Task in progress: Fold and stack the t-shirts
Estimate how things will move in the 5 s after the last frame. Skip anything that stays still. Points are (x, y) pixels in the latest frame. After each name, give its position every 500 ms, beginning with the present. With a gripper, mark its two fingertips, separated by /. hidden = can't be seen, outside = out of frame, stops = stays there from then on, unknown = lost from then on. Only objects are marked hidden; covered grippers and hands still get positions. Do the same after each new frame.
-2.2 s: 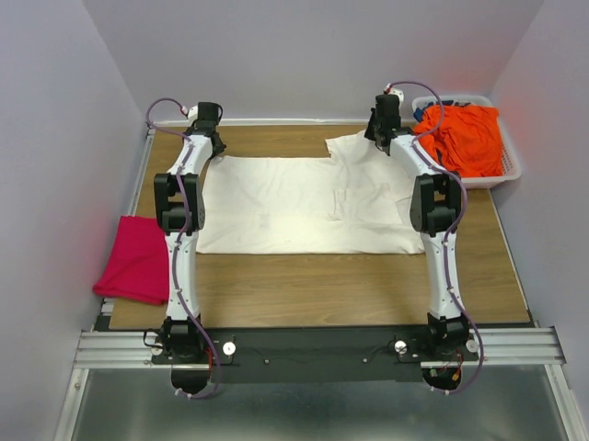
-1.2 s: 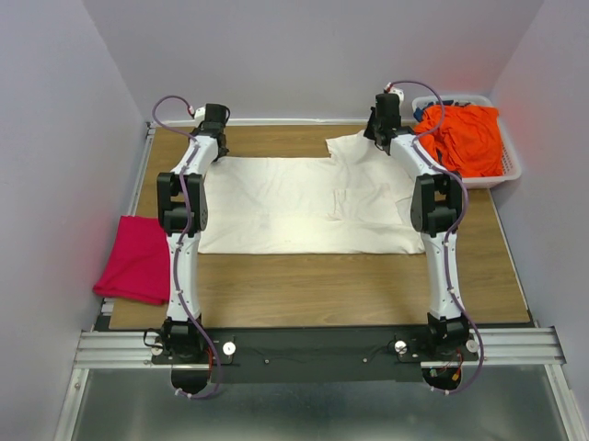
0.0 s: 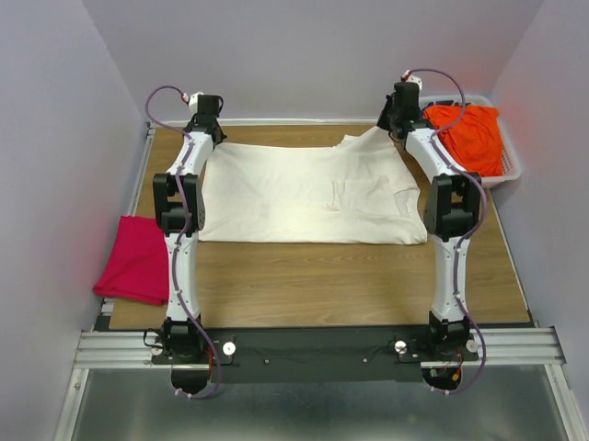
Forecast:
white t-shirt: (312, 192) (310, 198) (309, 204) (310, 208) (311, 209) (311, 210) stops
robot's left gripper: (210, 141)/(210, 141) (209, 149)/(209, 149) (209, 161)/(209, 161) (206, 164)/(206, 164) (206, 184)/(206, 184) (205, 181)/(205, 181) (207, 190)/(207, 190) (200, 183)/(210, 176) (222, 173)/(234, 169) (227, 178)/(239, 175) (228, 180)/(239, 177)
robot's right gripper: (382, 121)/(382, 121) (389, 149)/(389, 149) (396, 175)/(396, 175) (398, 188)/(398, 188) (398, 196)/(398, 196) (398, 202)/(398, 202) (395, 220)/(397, 221) (389, 198)/(401, 205) (369, 182)/(379, 186) (362, 191)/(367, 192) (364, 194)/(364, 194)

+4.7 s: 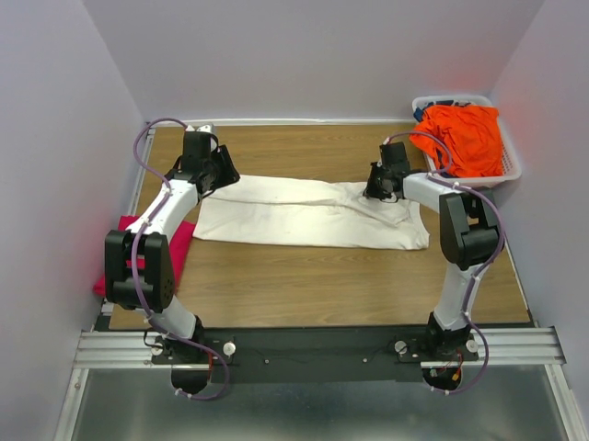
robot's left gripper: (228, 179)/(239, 176) (228, 181)/(239, 177) (229, 181)/(240, 178) (232, 183)/(243, 180) (248, 187)/(259, 184) (282, 201)/(293, 200) (320, 222)/(333, 223) (330, 226)/(338, 227) (338, 228)/(339, 228) (337, 227)/(337, 227) (329, 220)/(329, 220)
robot's right gripper: (364, 194)/(364, 194) (362, 195)/(362, 195) (353, 213)/(353, 213) (348, 214)/(357, 216) (384, 203)/(397, 208) (383, 233)/(391, 237) (384, 236)/(394, 241) (392, 221)/(401, 226) (394, 223)/(403, 228) (395, 223)/(402, 227) (400, 221)/(400, 221)

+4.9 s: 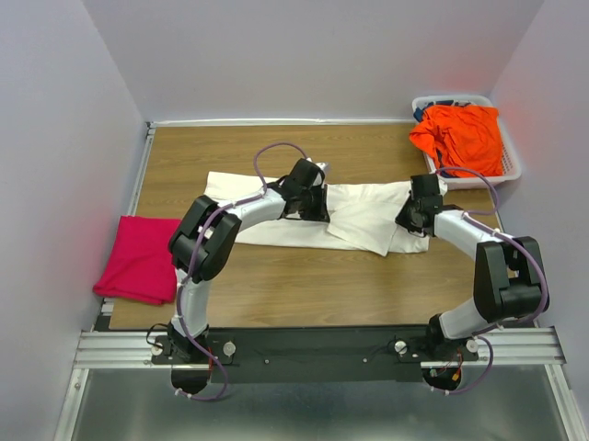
white t-shirt: (312, 214) (312, 214) (312, 214) (312, 214) (312, 214) (312, 214) (312, 214) (312, 213) (316, 213) (331, 227) (331, 232)
robot's left gripper: (329, 221)/(329, 221) (329, 220)/(329, 220) (329, 220)/(329, 220) (329, 220)/(329, 220) (329, 220)/(329, 220) (329, 220)/(329, 220) (294, 186)/(299, 186) (266, 202)/(270, 202) (265, 209)/(268, 209) (323, 257)/(326, 257) (335, 260)/(341, 261)
robot's right gripper: (400, 222)/(400, 222) (403, 212)/(408, 215) (407, 194)/(415, 201) (409, 196)/(409, 196) (412, 183)/(412, 183) (413, 185)/(414, 185) (400, 178)/(408, 183) (375, 218)/(383, 222) (373, 204)/(381, 208) (346, 155)/(354, 156) (321, 158)/(334, 158)

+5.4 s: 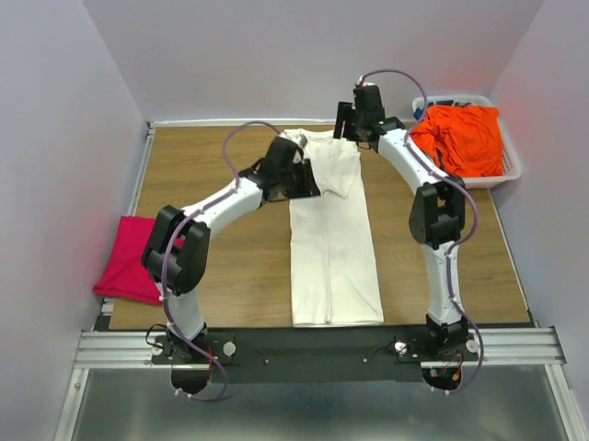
white t-shirt: (333, 232) (333, 230) (332, 221) (330, 210) stops
robot's left gripper: (313, 195)/(320, 194) (295, 180)/(302, 180) (297, 166)/(303, 165) (289, 144)/(300, 142) (294, 170)/(299, 169) (324, 265)/(324, 265) (340, 276)/(340, 276) (344, 272)/(344, 272) (332, 270)/(338, 272) (328, 278)/(335, 281) (335, 284)/(335, 284)
robot's right gripper: (334, 135)/(353, 137) (349, 178)/(357, 179) (343, 169)/(350, 170) (336, 157)/(348, 160) (361, 171)/(367, 174) (371, 260)/(375, 262) (371, 267)/(373, 268) (370, 275)/(370, 275) (370, 286)/(370, 286) stops

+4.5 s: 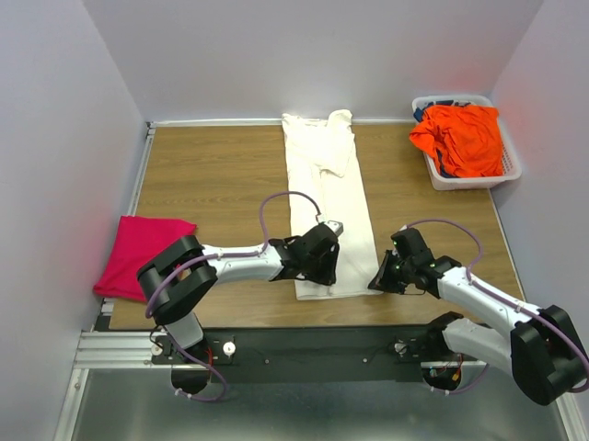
robot's left gripper: (328, 279)/(335, 281) (335, 284)/(335, 284) (337, 282)/(337, 282) (332, 279)/(341, 283) (331, 286)/(339, 289) (332, 289)/(332, 289) (336, 285)/(336, 285) (335, 284)/(335, 284) (343, 285)/(352, 289) (327, 278)/(327, 278) (309, 289)/(309, 289)
robot's right gripper: (370, 286)/(370, 286) (371, 286)/(371, 286) (371, 287)/(371, 287) (372, 288)/(372, 288) (372, 288)/(372, 288) (372, 289)/(372, 289) (373, 289)/(373, 289) (373, 290)/(373, 290) (374, 289)/(376, 290) (370, 270)/(372, 271) (344, 276)/(346, 276)

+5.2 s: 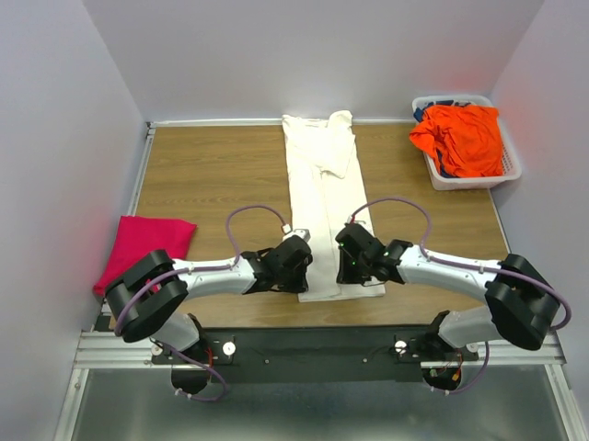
white t-shirt: (331, 211) (323, 209) (323, 209) (323, 209) (323, 209) (323, 211) (323, 215) (321, 212) (320, 195) (320, 185) (320, 182)
robot's left gripper: (307, 288)/(307, 288) (290, 284)/(290, 284) (282, 286)/(297, 285) (276, 292)/(289, 290) (281, 291)/(287, 290) (284, 292)/(284, 292) (294, 303)/(294, 303) (294, 281)/(294, 281) (296, 228)/(296, 228) (291, 195)/(291, 195) (292, 188)/(292, 188)
robot's right gripper: (339, 279)/(341, 279) (327, 285)/(329, 285) (356, 275)/(364, 277) (368, 289)/(376, 292) (362, 291)/(371, 295) (364, 295)/(364, 295) (366, 302)/(366, 302) (362, 267)/(362, 267) (342, 227)/(342, 227) (348, 194)/(348, 194) (352, 185)/(352, 185)

